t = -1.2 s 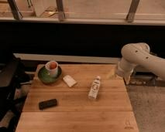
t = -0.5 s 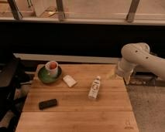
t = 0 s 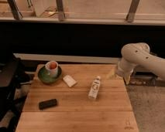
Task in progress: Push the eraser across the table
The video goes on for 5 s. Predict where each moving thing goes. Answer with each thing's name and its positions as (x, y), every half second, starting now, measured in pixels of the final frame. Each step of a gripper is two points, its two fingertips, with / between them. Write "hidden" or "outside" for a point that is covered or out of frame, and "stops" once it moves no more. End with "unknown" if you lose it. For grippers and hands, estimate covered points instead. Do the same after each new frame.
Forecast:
robot's right gripper: (108, 80)/(126, 83) (109, 81)/(124, 83) (114, 82)/(119, 82) (107, 81)/(108, 81) (86, 87)/(87, 87) (85, 88)/(86, 88) (78, 91)/(79, 90) (69, 96)/(70, 96) (62, 99)/(63, 99) stops

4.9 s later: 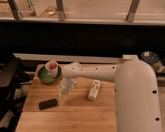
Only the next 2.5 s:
black eraser: (48, 104) (48, 104) (47, 105) (40, 108) (33, 114) (30, 116)
robot's right gripper: (62, 100)/(63, 99) (61, 101)/(62, 101) (57, 102)/(58, 101) (50, 102)/(51, 102) (42, 107)/(43, 106) (37, 109)/(38, 108)

